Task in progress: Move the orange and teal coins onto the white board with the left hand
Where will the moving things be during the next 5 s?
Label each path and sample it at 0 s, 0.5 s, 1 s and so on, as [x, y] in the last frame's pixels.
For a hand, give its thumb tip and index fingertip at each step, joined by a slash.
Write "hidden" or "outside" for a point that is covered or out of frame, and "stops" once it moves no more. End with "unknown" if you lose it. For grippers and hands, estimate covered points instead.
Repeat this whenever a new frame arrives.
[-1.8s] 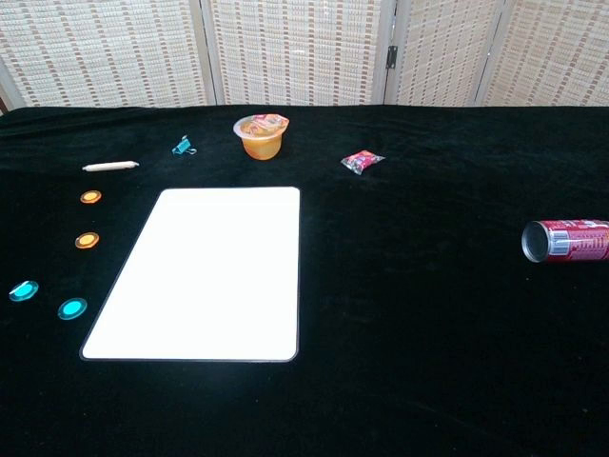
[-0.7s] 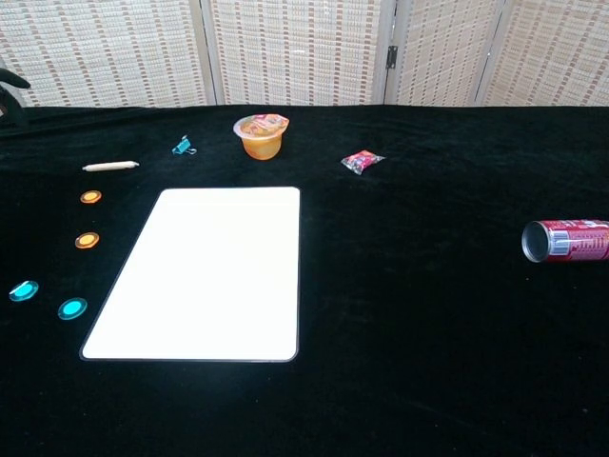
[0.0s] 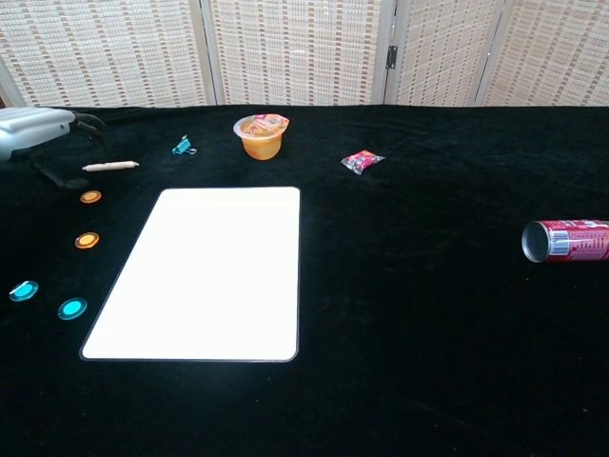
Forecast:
orange coin: [90, 197] [90, 197] [90, 197] [90, 197] [90, 198] [99, 189] [146, 201] [171, 223] [182, 232] stops
left robot hand: [86, 182]/[101, 147] [88, 197]/[101, 178] [82, 201]/[94, 186] [87, 203]/[99, 187] [85, 205]/[94, 189] [94, 198]/[104, 180] [139, 210]/[153, 192] [167, 235]/[197, 200] [141, 243]/[168, 211] [97, 245]/[119, 221] [83, 249]/[103, 227]

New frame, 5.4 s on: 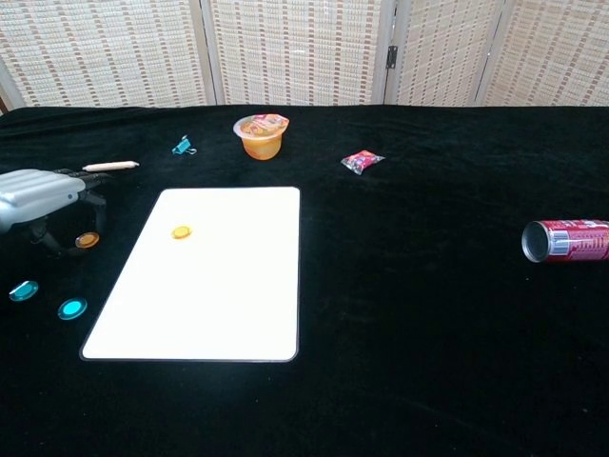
orange coin: [87, 240] [88, 240] [134, 223] [183, 217] [210, 223] [219, 230] stops
left robot hand: [81, 251]/[100, 231] [82, 251]/[100, 233] [130, 234]/[146, 217] [179, 228]/[195, 212] [207, 235]/[222, 218] [212, 230]/[236, 207] [149, 229]/[175, 206] [66, 251]/[90, 228] [21, 282]/[47, 256] [10, 299]/[38, 272] [12, 305]/[38, 279]

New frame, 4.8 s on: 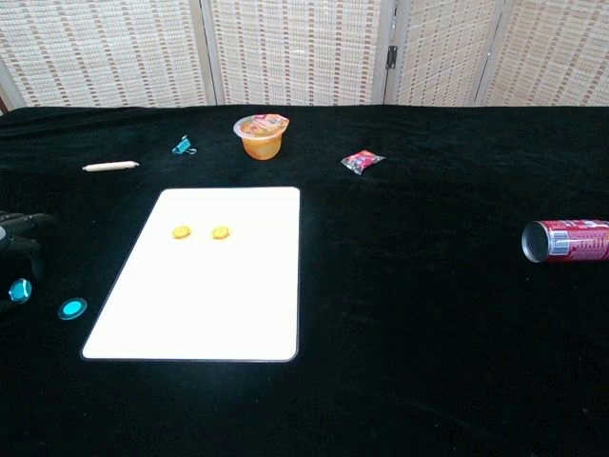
teal coin: [20, 290] [26, 290] [29, 289] [59, 264] [157, 236] [188, 244] [177, 257] [173, 268] stops
left robot hand: [11, 305]/[39, 277] [12, 307]/[37, 281] [19, 304]/[41, 280] [50, 276]/[71, 254] [148, 248]/[170, 229] [180, 255]/[201, 237] [168, 269]/[190, 251] [161, 272]/[194, 245] [85, 273]/[118, 245] [48, 308]/[80, 278] [54, 323]/[87, 293]

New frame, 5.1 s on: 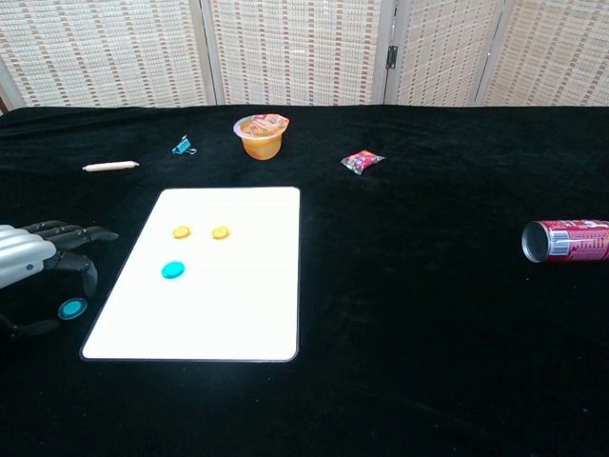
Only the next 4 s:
teal coin: [72, 308] [72, 308] [70, 302] [120, 258] [190, 253] [209, 268] stops
left robot hand: [57, 325]/[89, 295] [62, 325]/[89, 299] [62, 316]/[85, 292] [114, 271]/[136, 250] [185, 267]/[206, 248] [201, 275]/[222, 259] [199, 270]/[237, 235] [106, 189]/[143, 126] outside

